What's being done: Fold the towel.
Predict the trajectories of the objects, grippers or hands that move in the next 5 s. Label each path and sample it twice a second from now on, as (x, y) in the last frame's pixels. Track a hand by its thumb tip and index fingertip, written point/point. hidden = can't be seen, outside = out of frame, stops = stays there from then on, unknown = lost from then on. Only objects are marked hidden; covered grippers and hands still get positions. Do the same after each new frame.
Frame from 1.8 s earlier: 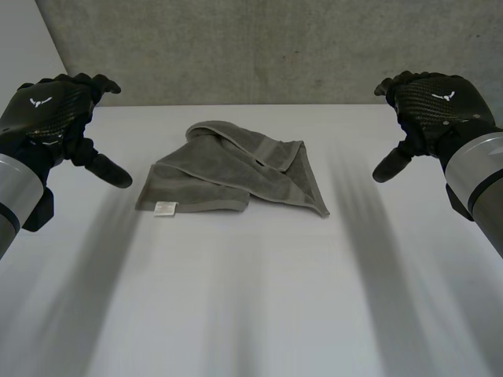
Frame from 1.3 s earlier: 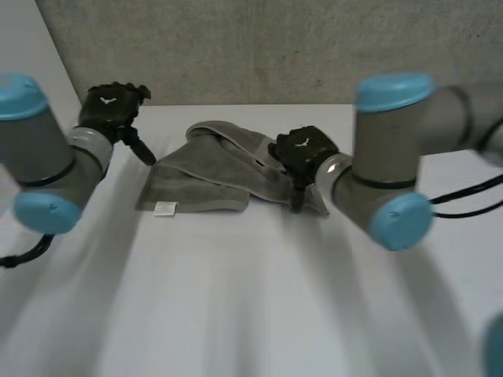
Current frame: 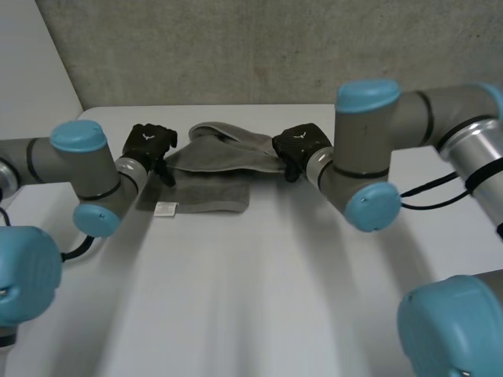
gray towel: (226, 167) (254, 178) (282, 189) (310, 200) (262, 107) (242, 100) (265, 183) (306, 177) (322, 200) (324, 202) (324, 198)
left hand: (172, 184)/(174, 145) (183, 184)/(184, 152) (195, 184)/(194, 158) (206, 184)/(204, 165) outside outside (154, 204)/(157, 179) (198, 237)/(209, 184) (213, 230)/(215, 182) (226, 232)/(224, 189) (239, 238)/(236, 200)
right hand: (289, 175)/(277, 153) (325, 181)/(313, 160) (361, 187)/(349, 166) (397, 193)/(385, 173) outside outside (354, 220)/(338, 202) (365, 139)/(356, 116) (373, 134)/(365, 111) (385, 135)/(370, 107) (398, 130)/(373, 97)

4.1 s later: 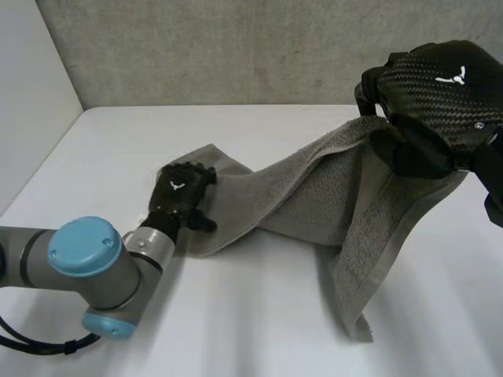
gray towel: (324, 206) (324, 201) (324, 197) (303, 193) (272, 143) (254, 62) (225, 93) (247, 188) (249, 188) (252, 190) (255, 192)
left hand: (215, 227)/(214, 181) (228, 233)/(226, 192) (242, 239)/(238, 203) (155, 135)/(149, 108) (99, 46)/(92, 21) outside (119, 79)/(121, 55) (150, 215)/(158, 193) (161, 215)/(166, 192) (161, 227)/(171, 200) (162, 240)/(175, 207)
right hand: (375, 138)/(367, 115) (388, 134)/(371, 105) (401, 130)/(374, 95) (394, 135)/(376, 109) (415, 66)/(404, 41) outside (359, 88)/(345, 66) (365, 226)/(351, 206) (376, 222)/(370, 205) (387, 216)/(383, 201) (397, 211)/(396, 196)

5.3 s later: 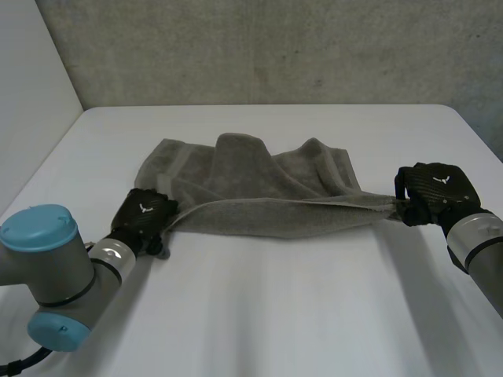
gray towel: (255, 192) (255, 192) (269, 165) (272, 206) (270, 211) (266, 186) (273, 138) (276, 154) (278, 187) (279, 221) (280, 214)
left hand: (166, 254)/(175, 212) (149, 233)/(157, 202) (97, 155)/(97, 133) (115, 179)/(113, 165) (144, 168)/(146, 153) (144, 141)/(146, 124) (96, 87)/(94, 66) (116, 135)/(119, 101) (155, 210)/(165, 160) (194, 285)/(211, 220) (190, 251)/(198, 211)
right hand: (399, 210)/(400, 196) (401, 207)/(401, 194) (420, 129)/(416, 114) (429, 178)/(421, 166) (406, 185)/(398, 175) (393, 155)/(385, 144) (430, 75)/(419, 60) (425, 92)/(413, 76) (405, 135)/(394, 121) (386, 179)/(376, 165) (389, 171)/(379, 155)

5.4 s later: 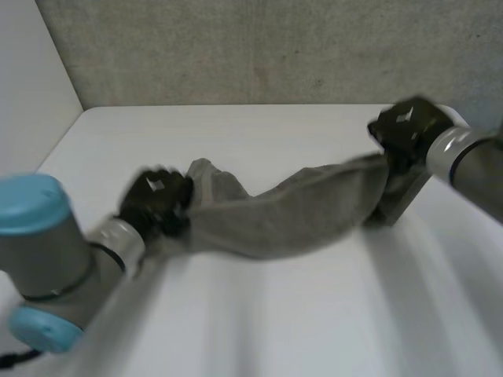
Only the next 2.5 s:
gray towel: (281, 209) (295, 171) (286, 204) (279, 195) (258, 109) (232, 46)
left hand: (187, 225)/(187, 203) (136, 141)/(132, 124) (155, 205)/(156, 175) (155, 194)/(158, 163) (116, 87)/(115, 66) (83, 35)/(77, 14)
right hand: (391, 165)/(382, 148) (431, 129)/(420, 116) (410, 162)/(400, 150) (401, 139)/(391, 124) (401, 60)/(389, 39) (391, 38)/(380, 17)

